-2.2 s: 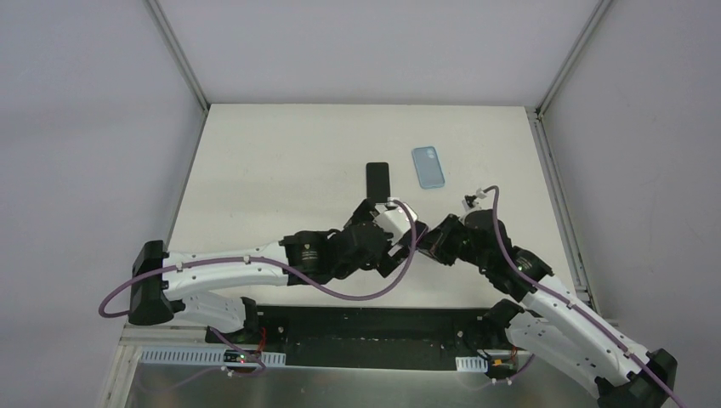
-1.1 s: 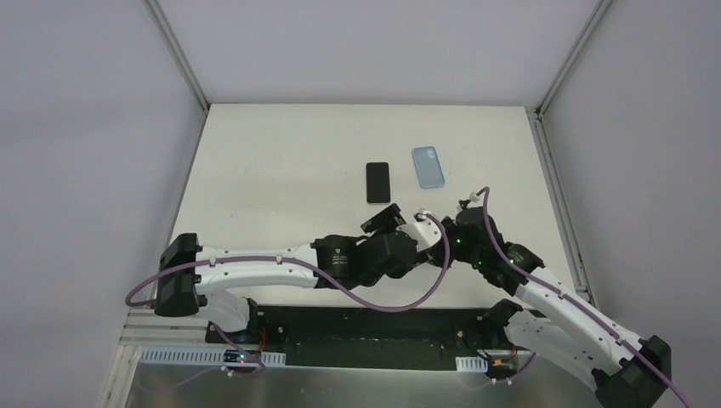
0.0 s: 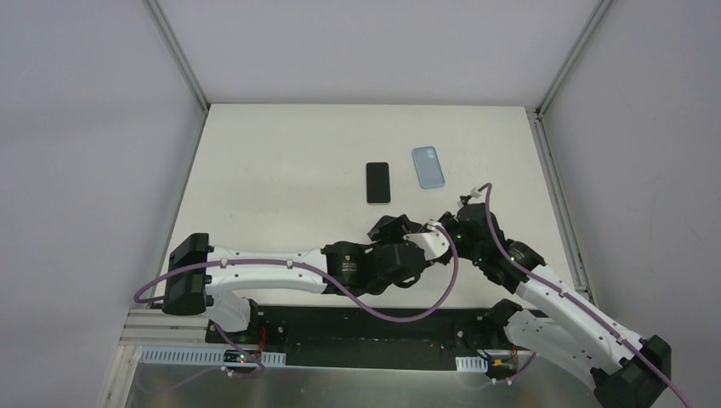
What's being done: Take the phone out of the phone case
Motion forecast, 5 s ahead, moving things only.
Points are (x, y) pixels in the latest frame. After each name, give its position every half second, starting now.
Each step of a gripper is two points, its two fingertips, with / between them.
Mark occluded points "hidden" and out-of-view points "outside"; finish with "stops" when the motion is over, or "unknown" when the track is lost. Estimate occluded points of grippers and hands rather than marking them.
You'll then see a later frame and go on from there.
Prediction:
lavender phone case: (400, 236) (399, 235) (398, 233) (400, 233) (405, 233) hidden hidden hidden hidden (405, 225) (439, 206)
robot's left gripper: (394, 226)/(408, 248) (393, 223)/(410, 249) (393, 222)/(410, 249) (393, 219)/(409, 242) (400, 221)/(412, 239) (404, 222)/(413, 237) (411, 233)/(411, 233) (404, 228)/(404, 229) (396, 228)/(396, 228) (403, 232)/(404, 232) (363, 234)/(363, 235)
robot's right gripper: (406, 244)/(406, 244) (406, 244)/(407, 244) (406, 244)/(407, 244) (407, 243)/(407, 243) (408, 243)/(408, 244) (410, 247)/(411, 247) (411, 245)/(411, 245) (407, 241)/(407, 242) (403, 244)/(404, 244) (409, 240)/(410, 240) (450, 222)/(450, 222)

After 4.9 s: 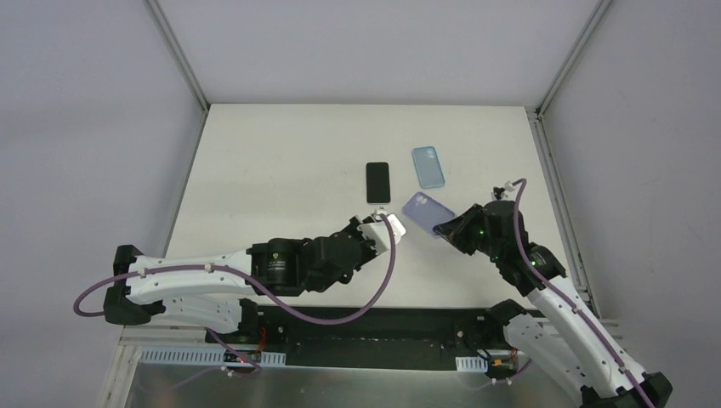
lavender phone case: (429, 214) (463, 185) (476, 188) (471, 179) (463, 166) (455, 162) (451, 165) stops
robot's left gripper: (376, 229)/(376, 229) (351, 237)/(352, 238) (351, 242)/(351, 243) (350, 242)/(351, 242) (353, 245)/(353, 245) (356, 249)/(357, 250) stops
robot's right gripper: (437, 228)/(437, 228) (463, 201)/(464, 201) (477, 191)/(477, 191) (468, 181)/(468, 181) (460, 171)/(460, 171) (452, 169)/(452, 170) (446, 171)/(452, 192) (452, 175)/(458, 194) (456, 172)/(459, 179) (446, 166)/(449, 171) (441, 175)/(441, 175)

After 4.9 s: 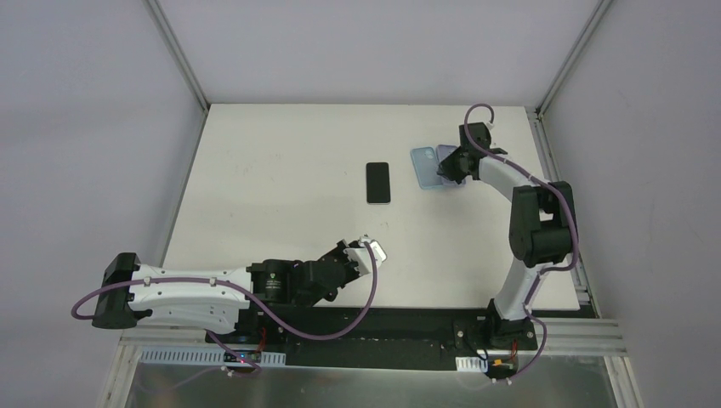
black phone with pink edge: hidden hidden hidden hidden hidden (359, 238) (365, 225) (371, 217) (376, 213) (380, 205) (405, 195)
robot's left gripper: (361, 249)/(361, 249) (361, 249)/(361, 249) (361, 249)/(361, 249) (362, 250)/(363, 250) (366, 252)/(366, 252) (363, 247)/(363, 248) (366, 230)/(366, 231) (375, 224)/(375, 224) (379, 224)/(379, 224) (377, 216)/(384, 231) (357, 208)/(380, 235)
robot's right gripper: (440, 171)/(440, 171) (447, 175)/(447, 175) (440, 172)/(440, 172) (440, 176)/(440, 176) (446, 178)/(446, 178) (424, 156)/(433, 171) (404, 191)/(411, 219) (382, 205)/(391, 229) (370, 211)/(373, 220) (372, 211)/(372, 212) (401, 203)/(401, 203)

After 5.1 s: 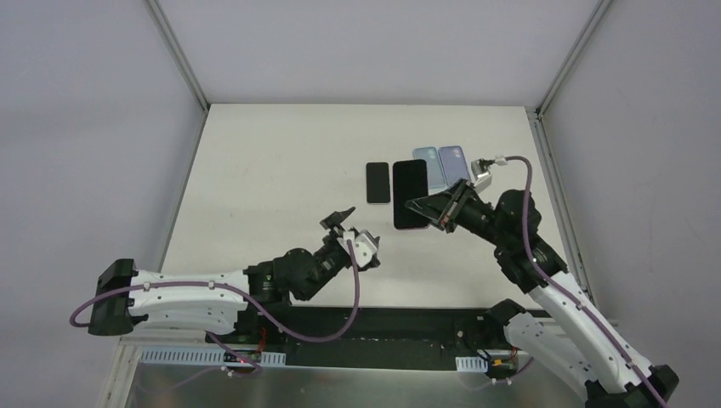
black phone with pink edge: (410, 194) (412, 212) (407, 213) (402, 214) (403, 214) (361, 199) (346, 194) (351, 186) stops
robot's left gripper: (356, 206)/(378, 231) (380, 214)/(397, 234) (376, 201)/(391, 212) (393, 204)/(401, 211) (401, 203)/(402, 204) (356, 180)/(356, 179) (345, 189)/(345, 189) (354, 177)/(354, 177) (358, 174)/(358, 174) (349, 177)/(359, 171) (311, 175)/(334, 162)
robot's right gripper: (407, 203)/(407, 203) (411, 222)/(411, 222) (404, 224)/(404, 224) (399, 225)/(399, 224) (399, 225)/(399, 225) (409, 228)/(423, 231) (415, 232)/(435, 240) (415, 230)/(436, 239) (415, 228)/(436, 238) stops

